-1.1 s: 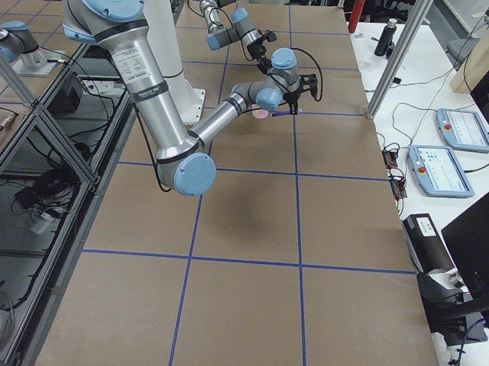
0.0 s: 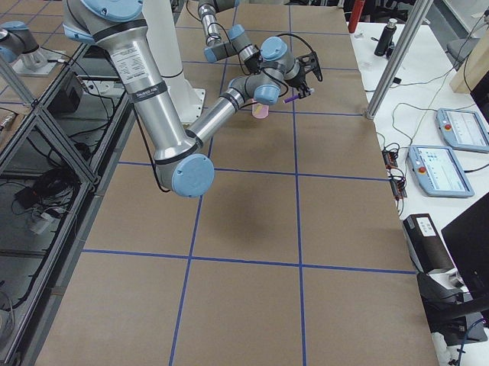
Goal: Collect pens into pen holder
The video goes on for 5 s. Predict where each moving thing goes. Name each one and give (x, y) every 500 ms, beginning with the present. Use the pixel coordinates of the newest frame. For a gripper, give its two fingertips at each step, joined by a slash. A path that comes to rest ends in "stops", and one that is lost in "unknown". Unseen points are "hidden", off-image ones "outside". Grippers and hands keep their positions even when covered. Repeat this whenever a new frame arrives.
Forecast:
purple pen: (299, 96) (297, 89) (295, 82) (291, 76) (277, 81) (267, 88) (262, 100) (261, 103) (261, 103) hidden hidden
robot's left gripper: (272, 94)/(271, 95) (269, 92)/(264, 94) (275, 77)/(269, 79) (297, 55)/(293, 57) (303, 43)/(300, 47) (302, 43)/(299, 48) (301, 44)/(298, 50) (302, 43)/(300, 48) (308, 26)/(305, 32) (308, 2)/(305, 10) outside
robot's right gripper: (308, 92)/(308, 95) (309, 85)/(310, 89) (309, 77)/(310, 80) (298, 69)/(300, 72) (283, 73)/(284, 75) (272, 80)/(273, 82) (270, 80)/(272, 85) (266, 70)/(272, 83) (276, 77)/(282, 90) (283, 94)/(288, 109) (288, 133)/(292, 150)

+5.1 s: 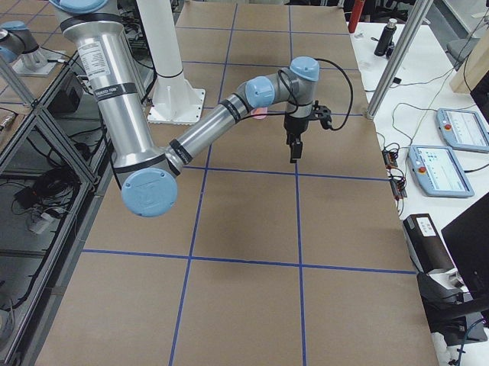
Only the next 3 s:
robot's right gripper: (289, 145)/(293, 162) (281, 192)/(286, 214) (274, 224)/(276, 249) (271, 232)/(272, 259) (274, 228)/(275, 255) (275, 224)/(275, 251) (273, 224)/(273, 251)

